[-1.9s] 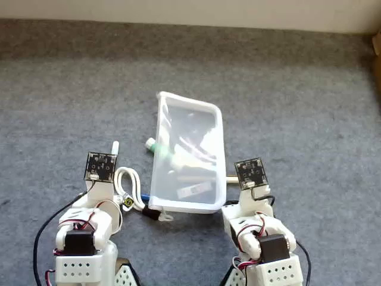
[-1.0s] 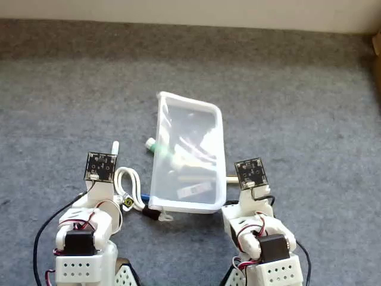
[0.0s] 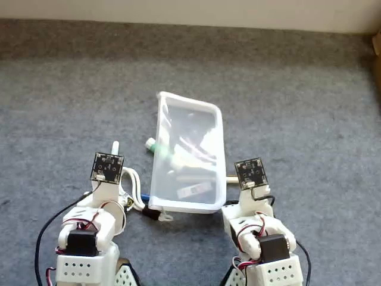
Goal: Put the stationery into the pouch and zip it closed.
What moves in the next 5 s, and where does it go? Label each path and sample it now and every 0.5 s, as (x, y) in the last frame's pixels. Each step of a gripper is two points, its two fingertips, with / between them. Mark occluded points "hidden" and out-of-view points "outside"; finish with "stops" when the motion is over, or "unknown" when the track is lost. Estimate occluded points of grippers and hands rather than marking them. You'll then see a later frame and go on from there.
translucent zipper pouch: (188, 154) (188, 154) (188, 154) (188, 154) (188, 154) (189, 150) (190, 146) (193, 135) (194, 131) stops
left gripper: (111, 201)/(117, 202) (112, 203)/(117, 203) (82, 203)/(87, 201) (76, 204)/(82, 203) stops
right gripper: (227, 203)/(233, 202) (227, 203)/(233, 202) (227, 203)/(233, 202) (218, 187)/(224, 186) (198, 207)/(204, 203) (186, 207)/(193, 203) (177, 202)/(183, 199) (175, 194)/(185, 190) (171, 193)/(187, 187) (159, 198)/(179, 190) (143, 196)/(167, 187)

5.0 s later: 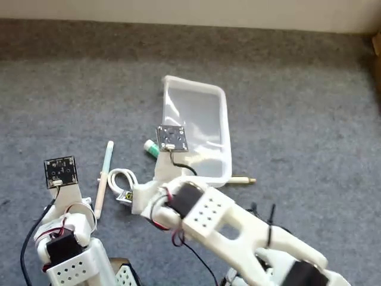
translucent zipper pouch: (195, 132) (195, 132) (192, 129) (190, 127) (188, 124) (186, 122) (191, 122) (198, 123) stops
coiled white cable zipper pull: (135, 189) (135, 189) (133, 184) (134, 184) (134, 184) (136, 186) (145, 199) (170, 213) (178, 214) (178, 210) (179, 207)
left gripper: (77, 204)/(82, 203) (77, 204)/(82, 203) (77, 204)/(82, 203) (77, 204)/(82, 203) (77, 204)/(82, 203) (77, 204)/(82, 203) (77, 204)/(82, 203) (76, 203)/(81, 202) (76, 196)/(86, 196) (92, 179)/(123, 184) (107, 165)/(150, 174)
right gripper: (143, 196)/(167, 187) (142, 197)/(163, 191) (151, 194)/(161, 185) (154, 191)/(163, 183) (157, 188)/(165, 181) (161, 184)/(167, 179) (167, 180)/(174, 176) (176, 181)/(183, 178) (182, 181)/(189, 178) (183, 179)/(190, 175) (183, 178)/(190, 174)

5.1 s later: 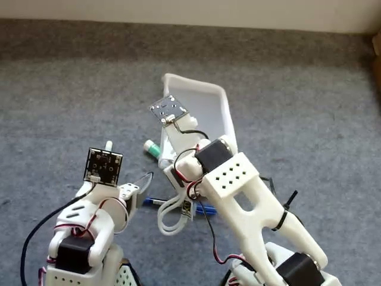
translucent zipper pouch: (198, 124) (198, 124) (199, 124) (194, 125) (189, 126) (171, 123) (162, 122) (162, 122) (166, 123) (170, 127) (166, 135)
coiled white cable zipper pull: (179, 207) (179, 207) (180, 212) (184, 212) (188, 212) (194, 207) (203, 200) (207, 201) (205, 203) (201, 210) (200, 217)
left gripper: (110, 163)/(152, 173) (127, 157)/(161, 163) (135, 157)/(168, 164) (138, 158)/(158, 163) (142, 160)/(148, 161) (127, 155)/(133, 156) (118, 153)/(123, 154) (118, 153)/(123, 154) (114, 153)/(130, 156) (111, 153)/(136, 159) (120, 156)/(128, 160)
right gripper: (183, 178)/(190, 174) (183, 178)/(190, 174) (185, 180)/(192, 176) (187, 180)/(194, 176) (189, 179)/(196, 176) (196, 173)/(204, 170) (206, 166)/(213, 163) (209, 166)/(216, 163) (208, 167)/(215, 164) (204, 172)/(211, 169) (200, 179)/(207, 175)

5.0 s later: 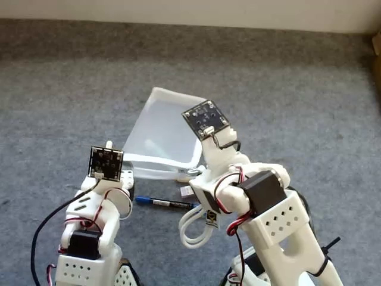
translucent zipper pouch: (166, 135) (158, 138) (152, 140) (146, 143) (138, 145) (129, 144) stops
coiled white cable zipper pull: (200, 217) (200, 218) (196, 215) (192, 211) (187, 205) (182, 191) (182, 191) (184, 194) (185, 197) (183, 199) (181, 195)
beige pen: (215, 180) (215, 180) (215, 180) (215, 180) (215, 180) (215, 180) (216, 180) (217, 181) (218, 182) (219, 180) (218, 168)
blue and black marker: (176, 204) (176, 204) (176, 204) (176, 204) (176, 204) (176, 204) (176, 205) (176, 210) (176, 214) (175, 220) (174, 223)
small pale pink eraser: (198, 189) (198, 189) (198, 189) (198, 189) (198, 189) (198, 189) (198, 190) (201, 194) (204, 199) stops
left gripper: (120, 156)/(128, 160) (114, 159)/(121, 161) (107, 158)/(114, 159) (101, 157)/(106, 158) (93, 155)/(98, 156) (84, 152)/(89, 153) stops
right gripper: (200, 179)/(207, 175) (200, 180)/(208, 175) (207, 176)/(219, 172) (213, 172)/(231, 168) (220, 170)/(241, 167) (225, 175)/(247, 177) (227, 173)/(246, 185) (232, 171)/(245, 180) (237, 168)/(244, 175) (239, 162)/(244, 168) (240, 146)/(245, 151)

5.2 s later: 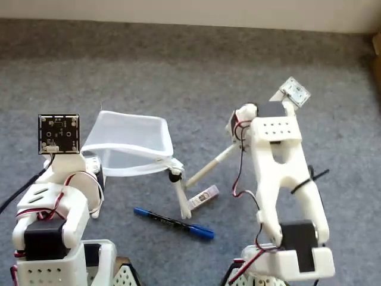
translucent zipper pouch: (129, 144) (127, 142) (131, 140) (135, 139) (136, 138) (136, 138) (136, 138) (136, 138) (136, 138) (137, 136) (138, 133)
coiled white cable zipper pull: (180, 192) (178, 191) (184, 186) (188, 179) (188, 176) (188, 175) (188, 175) hidden hidden hidden hidden
beige pen: (217, 160) (220, 157) (223, 157) (228, 152) (224, 136) (196, 123) (156, 117) (140, 112) (129, 120) (136, 131) (144, 143)
left gripper: (84, 152)/(89, 153) (80, 149)/(86, 150) (82, 138)/(87, 138) (85, 130)/(90, 131) (86, 129)/(91, 130) (86, 129)/(92, 130) (86, 129)/(92, 130) (86, 129)/(92, 130) (86, 129)/(92, 130) (87, 124)/(93, 125) (88, 120)/(94, 120)
right gripper: (240, 138)/(245, 142) (241, 128)/(247, 133) (242, 127)/(248, 131) (245, 117)/(252, 121) (234, 102)/(244, 103) (197, 94)/(209, 92) (149, 91)/(164, 86) (130, 93)/(145, 85) (112, 107)/(123, 97) (123, 124)/(133, 115) (135, 141)/(143, 132)

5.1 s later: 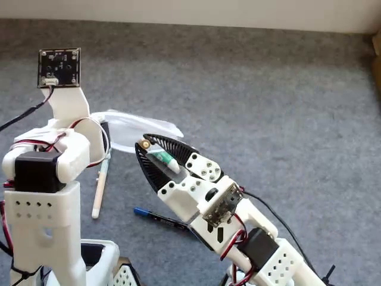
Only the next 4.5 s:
translucent zipper pouch: (138, 133) (141, 138) (142, 140) (146, 140) (146, 138) (131, 135) (108, 130) (83, 127) (71, 126) (67, 127)
coiled white cable zipper pull: hidden hidden hidden hidden (194, 173) (182, 164) (162, 150) (139, 137) (128, 134) (128, 135)
beige pen: (146, 145) (148, 150) (148, 149) (149, 144) (149, 141) (137, 137) (119, 131) (95, 127) (83, 128) (80, 129)
left gripper: (89, 119)/(94, 119) (93, 122)/(98, 122) (93, 125)/(99, 125) (98, 126)/(103, 127) (97, 126)/(103, 127) (83, 126)/(88, 126) (61, 125)/(67, 124) (38, 128)/(43, 125) (26, 130)/(31, 127) (23, 131)/(28, 129)
right gripper: (137, 144)/(145, 136) (139, 149)/(147, 141) (143, 151)/(153, 141) (147, 155)/(165, 139) (155, 161)/(179, 142) (162, 162)/(182, 148) (167, 161)/(178, 155) (170, 160)/(176, 159) (170, 161)/(180, 157) (165, 166)/(179, 155)

